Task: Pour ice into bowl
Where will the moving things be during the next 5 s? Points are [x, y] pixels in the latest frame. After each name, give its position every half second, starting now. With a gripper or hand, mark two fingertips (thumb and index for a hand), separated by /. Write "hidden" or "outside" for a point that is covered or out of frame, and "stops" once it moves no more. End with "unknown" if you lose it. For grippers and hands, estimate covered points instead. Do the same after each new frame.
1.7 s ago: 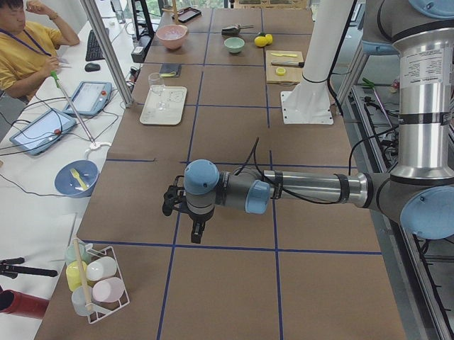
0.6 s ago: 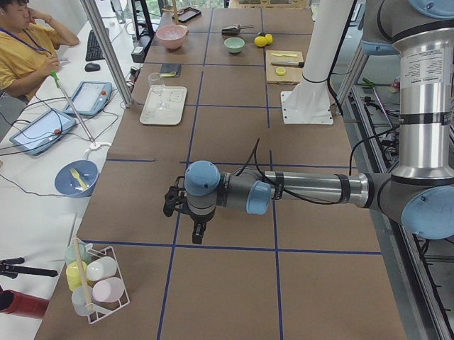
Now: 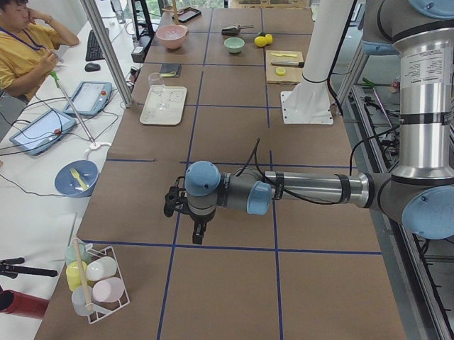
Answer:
green bowl: [234, 45] [234, 45] [234, 45] [234, 45] [234, 45] [233, 46] [228, 48] [226, 61] [224, 78] [223, 89] [223, 100]
robot's right gripper: [225, 7]/[222, 1] [221, 13]/[218, 8] [223, 28]/[222, 22] [233, 36]/[231, 31] [236, 42]/[234, 37] [235, 43]/[235, 41] [229, 44]/[229, 43] [223, 54]/[223, 54] [225, 74]/[225, 74] [227, 81]/[228, 81] [224, 93]/[224, 93]

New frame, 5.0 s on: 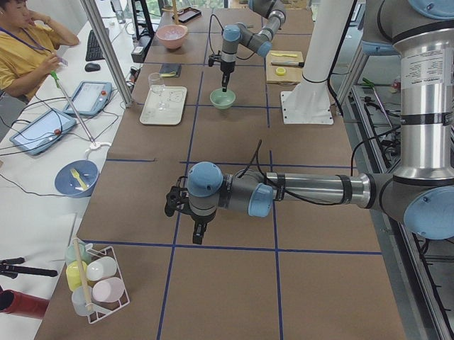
green bowl: [223, 99] [224, 105] [225, 110] [226, 116] stops
hand on the left: [28, 20]/[24, 13] [29, 17]/[24, 9] [29, 14]/[24, 5] [29, 11]/[23, 1] [28, 12]/[23, 1] [27, 12]/[22, 2] [27, 13]/[21, 3] [27, 13]/[21, 3] [27, 13]/[21, 2] [28, 15]/[24, 6] [30, 18]/[28, 12]
robot's left gripper: [199, 238]/[205, 213] [199, 238]/[205, 214] [200, 240]/[206, 215] [201, 240]/[207, 215] [195, 234]/[203, 210] [181, 217]/[194, 195] [173, 197]/[188, 178] [183, 184]/[193, 165] [204, 184]/[209, 166] [214, 193]/[218, 175] [221, 199]/[224, 181]
robot's right gripper: [225, 92]/[225, 92] [226, 104]/[226, 104] [227, 108]/[228, 107] [220, 104]/[222, 98] [205, 70]/[206, 63] [200, 38]/[198, 31] [209, 23]/[206, 17] [213, 22]/[210, 15] stops

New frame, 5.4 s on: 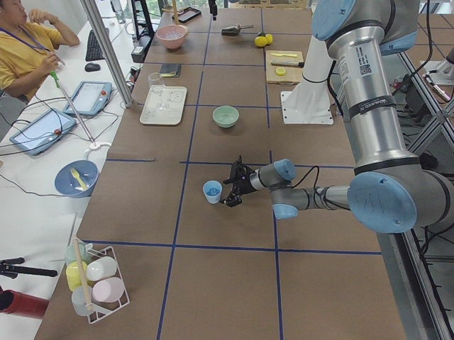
light blue cup: [212, 192] [212, 192] [212, 192] [212, 192] [211, 192] [209, 190] [206, 185] [202, 170] [198, 155] [193, 140] [195, 130]
hand on the left: [31, 21]/[31, 16] [28, 7]/[24, 1] [27, 10]/[23, 3] [25, 14]/[23, 7] [25, 15]/[23, 8] [26, 14]/[24, 7] [29, 25]/[27, 19] [25, 23]/[21, 15] [20, 20]/[16, 10] [19, 19]/[15, 8] [20, 17]/[15, 7]
robot's left gripper: [220, 202]/[224, 184] [218, 202]/[222, 185] [216, 202]/[220, 186] [213, 204]/[216, 187] [210, 204]/[213, 187] [207, 203]/[210, 187] [204, 197]/[206, 184] [200, 183]/[203, 170] [193, 166]/[199, 156] [186, 147]/[193, 139] [186, 137]/[192, 130]

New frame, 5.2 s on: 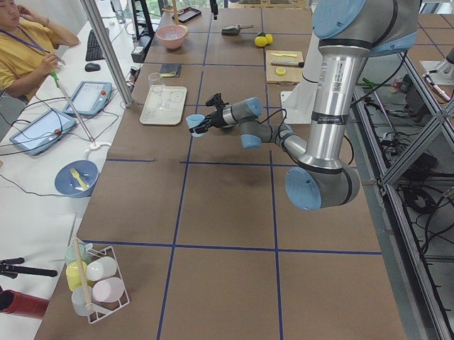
light blue cup: [196, 125] [203, 121] [210, 117] [213, 115] [216, 114] [219, 113] [219, 112] [219, 111] stops
robot's left gripper: [190, 131]/[196, 125] [197, 121]/[203, 119] [204, 117]/[209, 120] [206, 113]/[211, 120] [211, 109]/[215, 118] [212, 107]/[216, 117] [213, 105]/[216, 117] stops

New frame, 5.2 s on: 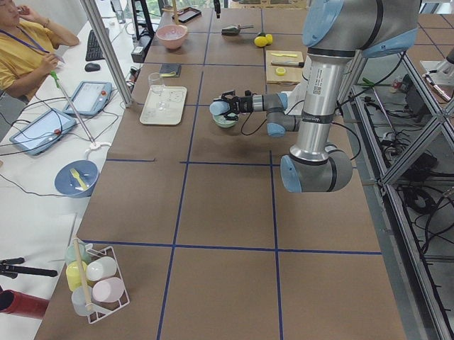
light blue cup: [219, 108] [218, 105] [219, 101] [222, 97] [224, 95] [219, 102] [215, 110] [204, 139] [199, 166] [199, 189] [203, 191]
hand on the left: [19, 16]/[16, 8] [19, 16]/[16, 8] [20, 16]/[16, 8] [22, 17]/[17, 8] [25, 19]/[19, 9] [29, 21]/[24, 13] [33, 23]/[30, 17] [31, 23]/[28, 17] stops
robot's left gripper: [213, 101]/[215, 114] [213, 98]/[215, 109] [213, 94]/[216, 103] [215, 94]/[219, 96] [215, 97]/[220, 92] [213, 103]/[219, 96] [208, 117]/[213, 108] [194, 148]/[199, 137] [195, 179]/[198, 166] [194, 199]/[195, 185] [198, 203]/[199, 189]

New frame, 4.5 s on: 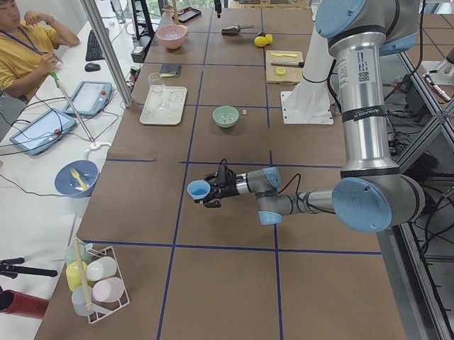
light blue cup: [199, 190] [204, 192] [208, 193] [209, 193] stops
hand on the left: [29, 23]/[26, 18] [28, 23]/[25, 16] [27, 22]/[24, 15] [27, 21]/[24, 15] [28, 23]/[25, 16] [28, 21]/[24, 14] [26, 18]/[20, 10] [24, 15]/[17, 6] stops
robot's left gripper: [194, 200]/[195, 186] [199, 203]/[199, 189] [204, 203]/[205, 190] [205, 204]/[207, 191] [207, 205]/[209, 187] [206, 193]/[209, 175] [203, 181]/[209, 164] [185, 191]/[197, 177] [165, 217]/[176, 198] [173, 239]/[181, 215] [182, 240]/[187, 215]
robot's right gripper: [218, 20]/[216, 13] [218, 20]/[216, 13] [219, 20]/[216, 13] [219, 20]/[217, 13] [219, 19]/[217, 13] [219, 19]/[217, 13] [219, 19]/[217, 13] [218, 18]/[215, 12] [216, 18]/[214, 12] [217, 29]/[214, 23] [224, 51]/[220, 47]

